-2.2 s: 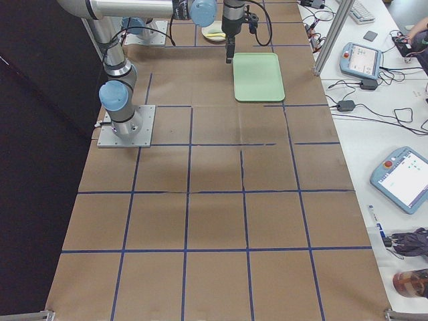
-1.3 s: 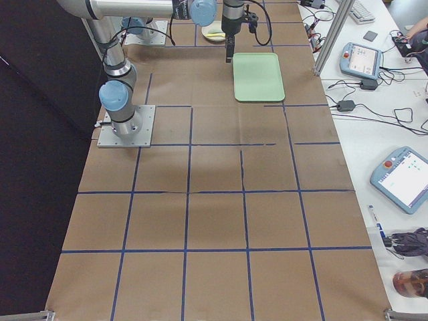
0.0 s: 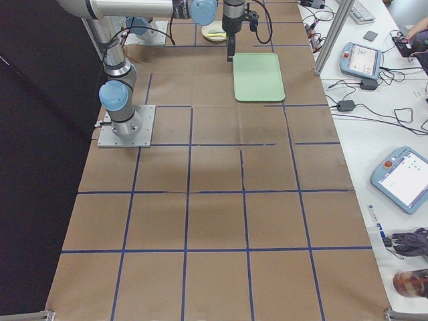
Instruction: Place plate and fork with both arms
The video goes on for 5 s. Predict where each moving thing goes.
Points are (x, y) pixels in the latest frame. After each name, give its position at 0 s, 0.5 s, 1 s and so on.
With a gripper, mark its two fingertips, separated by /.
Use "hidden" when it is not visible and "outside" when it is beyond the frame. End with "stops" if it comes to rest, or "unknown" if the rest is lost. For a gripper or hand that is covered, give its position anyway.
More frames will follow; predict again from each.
white round plate: (216, 31) (216, 31) (216, 31) (216, 31) (216, 31) (216, 31) (216, 31) (217, 31) (224, 33) (238, 39) (251, 46)
yellow plastic fork: (217, 35) (217, 35) (217, 35) (217, 35) (217, 35) (217, 35) (218, 35) (219, 35) (226, 38) (240, 44) (252, 52)
pale green spoon: (217, 31) (217, 31) (217, 31) (217, 31) (217, 31) (217, 31) (218, 32) (218, 32) (226, 35) (239, 40) (251, 48)
robot's left gripper: outside/(216, 7) (215, 6)/(215, 13) (223, 12)/(223, 18) (223, 14)/(221, 19) (222, 19)/(221, 23) (221, 21)/(220, 24) (220, 23)/(219, 24) (220, 23)/(219, 23) (221, 20)/(221, 20) (232, 23)/(232, 24) (254, 38)/(253, 38)

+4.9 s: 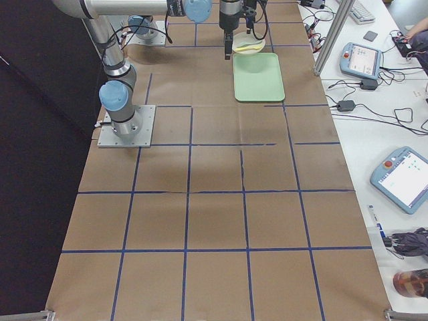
white round plate: (249, 43) (258, 58) (264, 70) (262, 70) (260, 70) stops
yellow plastic fork: (250, 48) (259, 64) (266, 76) (264, 76) (262, 76) (260, 76) stops
pale green spoon: (249, 44) (259, 60) (265, 71) (263, 71) (261, 72) stops
robot's left gripper: (249, 33)/(249, 33) (263, 52)/(263, 52) (263, 58)/(263, 59) (261, 58)/(261, 58) (261, 57)/(261, 58) (259, 59)/(259, 59) (260, 48)/(258, 53) (249, 13)/(247, 20) outside outside outside
robot's right gripper: (228, 46)/(227, 59) (228, 46)/(227, 59) (228, 46)/(227, 59) (226, 48)/(226, 61) (225, 48)/(225, 61) (226, 47)/(226, 60) (227, 46)/(227, 59) (231, 47)/(231, 61) (239, 49)/(239, 62) (253, 44)/(254, 56) (262, 49)/(264, 60)

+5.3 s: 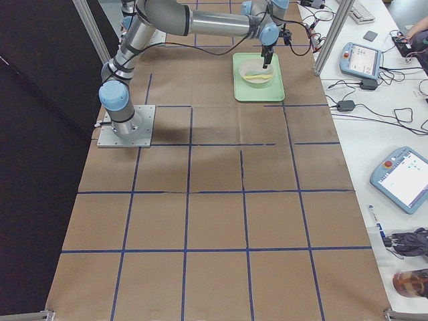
robot's right gripper: (263, 57)/(264, 68) (264, 66)/(265, 74) (260, 68)/(261, 74) (255, 71)/(256, 77) (255, 72)/(256, 78) (254, 74)/(255, 79) (254, 74)/(254, 80) (253, 75)/(254, 80) (254, 76)/(254, 80) (254, 77)/(255, 79) (256, 74)/(256, 76)

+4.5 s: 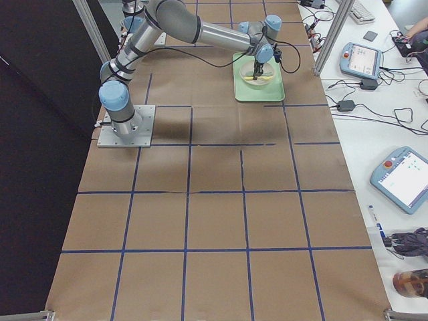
yellow plastic fork: (259, 78) (259, 74) (259, 69) (261, 79) (262, 89) (263, 93) stops
robot's right gripper: (254, 77)/(254, 79) (255, 74)/(256, 76) (255, 68)/(256, 70) (259, 76)/(259, 78) (258, 88)/(258, 91) (258, 93)/(258, 95) (260, 86)/(260, 94) (259, 72)/(261, 84) (251, 61)/(253, 73) (237, 56)/(238, 69) (226, 54)/(227, 67)

